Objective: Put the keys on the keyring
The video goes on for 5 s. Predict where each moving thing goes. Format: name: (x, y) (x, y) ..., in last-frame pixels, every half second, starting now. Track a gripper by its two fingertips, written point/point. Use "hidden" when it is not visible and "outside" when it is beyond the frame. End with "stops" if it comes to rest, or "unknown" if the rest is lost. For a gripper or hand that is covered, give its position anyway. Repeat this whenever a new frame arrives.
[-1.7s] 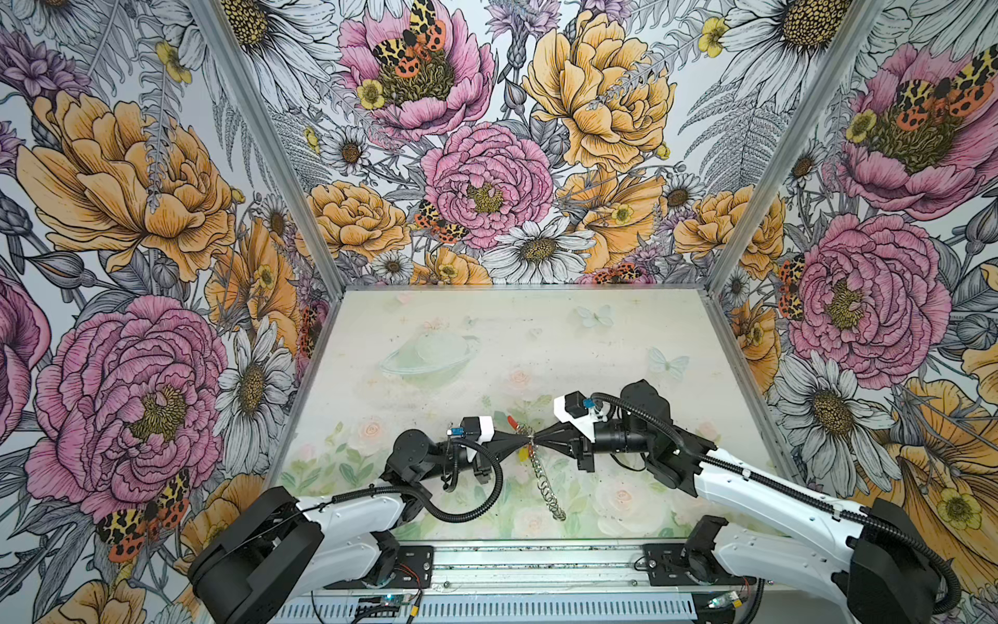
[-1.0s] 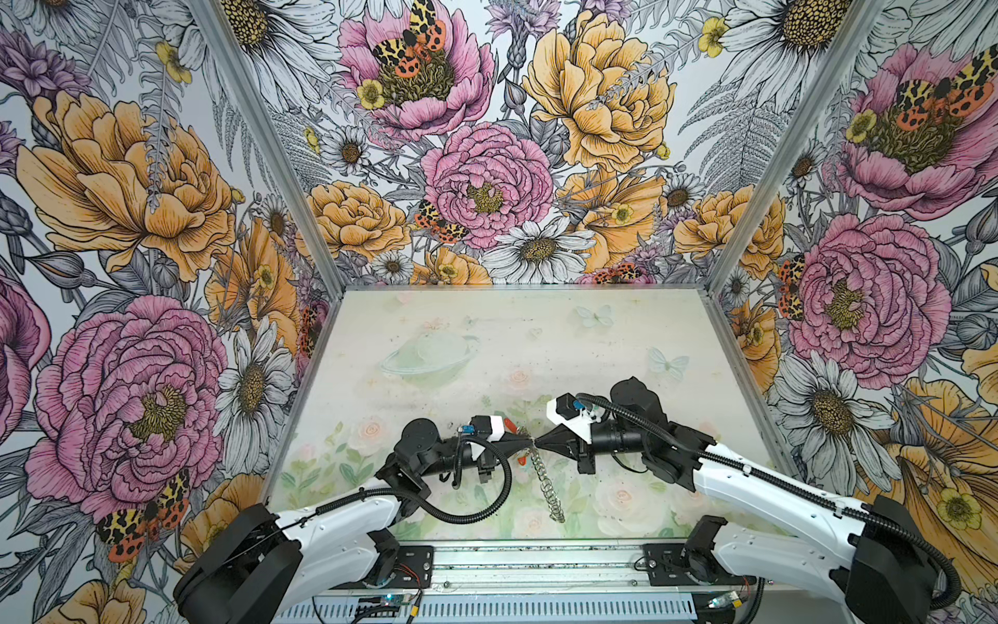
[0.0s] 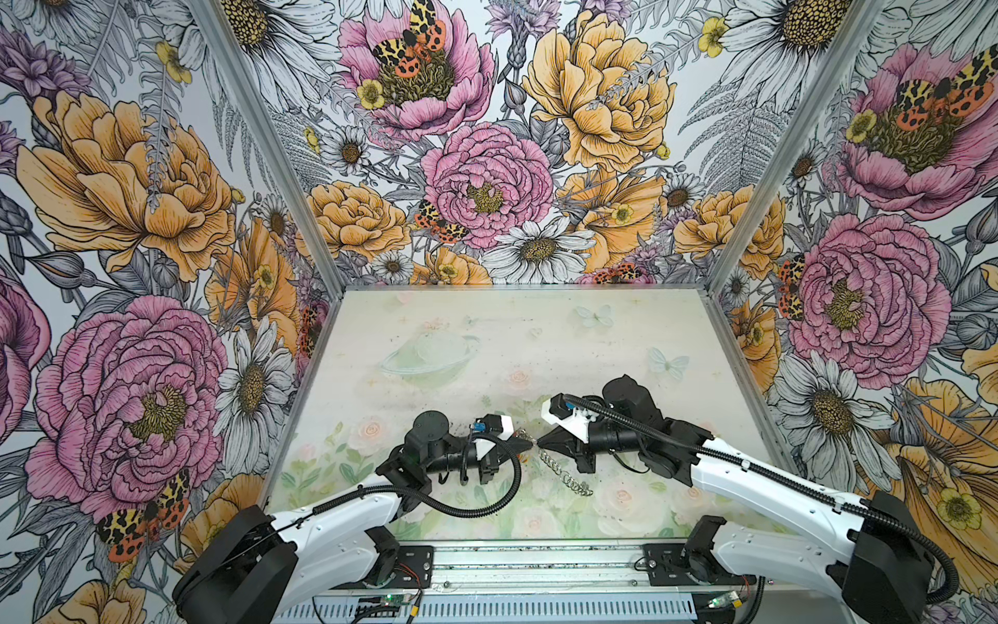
metal keyring holder with wire rings: (561, 470) (551, 468) (545, 464) (547, 459) (546, 465) (546, 461) (547, 457) (547, 454) (546, 461) (543, 481) (542, 490)
green-capped key: hidden hidden hidden (593, 404) (593, 404) (591, 397) (590, 390) (583, 387) (562, 401) (552, 433) (550, 452)
robot's right gripper: (538, 444)/(538, 444) (542, 441)/(543, 430) (578, 389)/(589, 383) (601, 399)/(610, 400) (598, 399)/(605, 400) (597, 400)/(601, 400) (599, 397)/(599, 397) (578, 383)/(579, 383) (560, 393)/(560, 392) (552, 434)/(552, 433) (549, 449)/(549, 449)

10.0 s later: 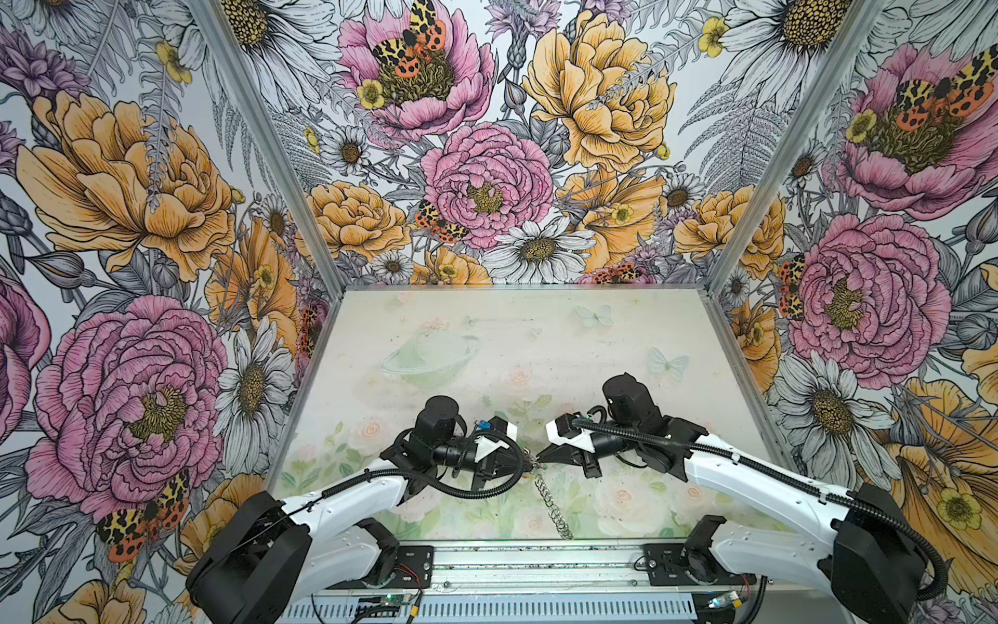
metal keyring holder with wire rings: (549, 499) (548, 501) (549, 503) (555, 502) (557, 498) (554, 493) (554, 496) (555, 499) (558, 495) (542, 471) (511, 438)
red-capped key: hidden hidden hidden hidden (521, 452) (521, 449) (521, 450) (522, 452) (525, 447) (512, 426) hidden
green-capped key: (538, 462) (538, 463) (539, 464) (536, 459) (533, 451) (533, 446) (532, 448) (536, 456) (570, 489) (587, 489) (588, 490)
robot's left gripper: (532, 469)/(532, 470) (534, 473)/(534, 473) (533, 473)/(533, 474) (533, 470)/(533, 470) (537, 468)/(537, 469) (535, 462)/(535, 463) (535, 463)/(535, 464) (537, 467)/(537, 468) (540, 464)/(540, 465) (524, 438)/(525, 438) (495, 404)/(495, 404)
robot's right gripper: (538, 458)/(538, 457) (538, 458)/(537, 454) (534, 459)/(533, 458) (530, 458)/(528, 450) (531, 455)/(530, 442) (538, 454)/(537, 439) (540, 451)/(539, 439) (536, 451)/(535, 439) (535, 447)/(535, 434) (571, 403)/(579, 398) (572, 462)/(584, 460)

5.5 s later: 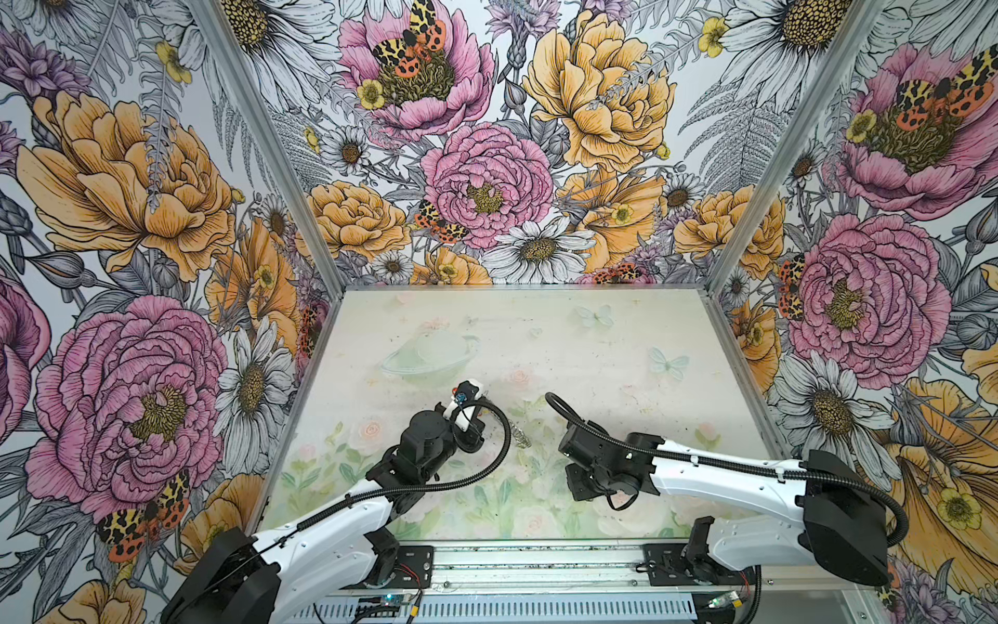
metal keyring holder with wire rings: (507, 424) (507, 413) (508, 414) (516, 424) (550, 467) (559, 487) (557, 489) (557, 488) (557, 487) (555, 485) (555, 478)
red-capped key: (455, 392) (454, 393) hidden hidden hidden (529, 437) (531, 436) stops
robot's left gripper: (483, 399)/(484, 399) (483, 398)/(483, 399) (482, 399)/(482, 399) (492, 406)/(492, 406) (530, 442)/(530, 442) (547, 461)/(548, 461) (548, 456)/(548, 456) (547, 454)/(547, 455) (547, 454)/(547, 455) (546, 453)/(547, 454) (547, 445)/(547, 445)
robot's right gripper: (570, 485)/(583, 481) (576, 493)/(586, 489) (581, 488)/(581, 488) (588, 464)/(589, 463) (584, 435)/(584, 435) (558, 423)/(558, 423) (551, 440)/(552, 440) (550, 441)/(551, 440) (548, 442)/(548, 442) (543, 442)/(543, 442) (541, 434)/(542, 434)

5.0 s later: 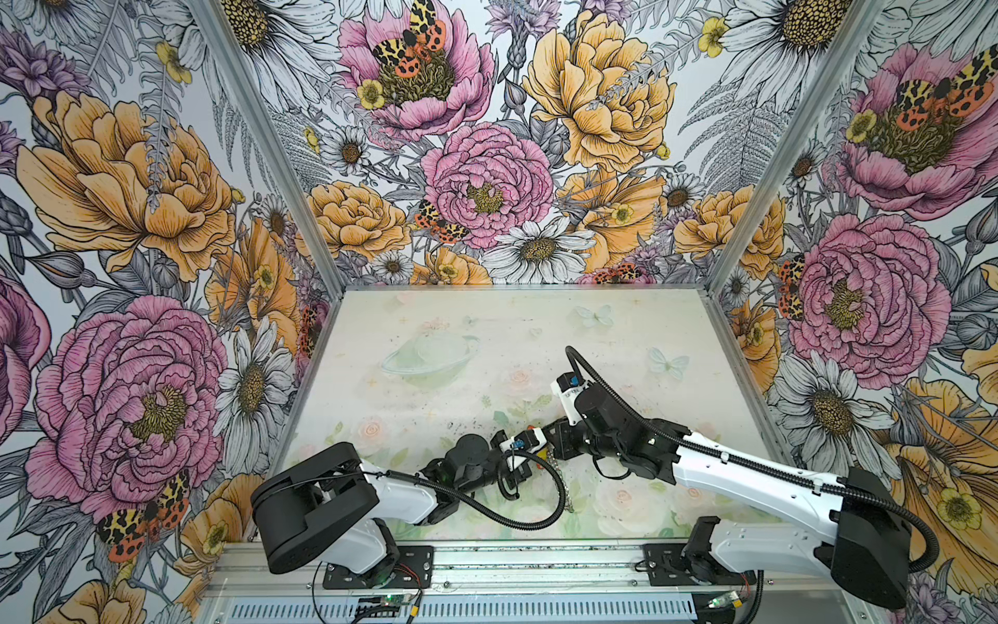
green-capped key: hidden hidden hidden hidden (540, 429) (536, 440) (535, 448) (537, 451) (541, 451) (549, 446) (556, 441)
robot's left gripper: (548, 444)/(548, 445) (549, 442)/(549, 443) (551, 441)/(552, 441) (553, 439)/(553, 439) (545, 439)/(546, 439) (542, 449)/(542, 449) (543, 458)/(543, 458) (544, 462)/(544, 463) (543, 462)/(543, 463) (541, 455)/(542, 463) (533, 415)/(541, 424)
robot's right gripper: (541, 433)/(542, 433) (539, 434)/(540, 434) (531, 434)/(535, 433) (535, 429)/(542, 426) (558, 423)/(566, 417) (552, 457)/(555, 447) (547, 465)/(549, 454) (546, 466)/(547, 459) (547, 463)/(547, 462) (551, 457)/(552, 456) (556, 448)/(556, 447)

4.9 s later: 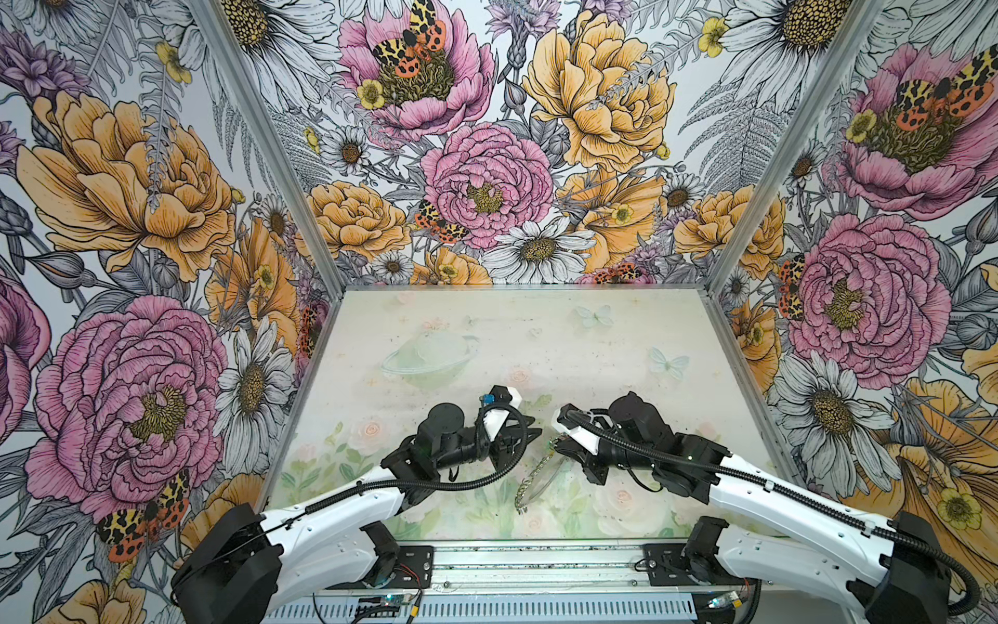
red-capped key: hidden hidden hidden hidden hidden hidden hidden (532, 417) (540, 418) (555, 423) (546, 417)
green-capped key: (557, 441) (555, 441) hidden hidden hidden hidden hidden (543, 423) (544, 426) hidden (549, 427)
robot's left gripper: (534, 421)/(541, 431) (531, 422)/(541, 427) (537, 425)/(549, 427) (531, 429)/(543, 430) (536, 428)/(538, 428) (538, 429)/(538, 429) (524, 431)/(528, 430) (505, 421)/(514, 421) (525, 437)/(532, 449) (532, 434)/(538, 449) (535, 441)/(537, 448)
robot's right gripper: (556, 448)/(556, 448) (555, 440)/(555, 439) (548, 435)/(549, 435) (547, 435)/(548, 434) (546, 436)/(546, 435) (548, 437)/(549, 437) (549, 430)/(550, 429) (551, 424)/(551, 423) (547, 437)/(547, 437) stops

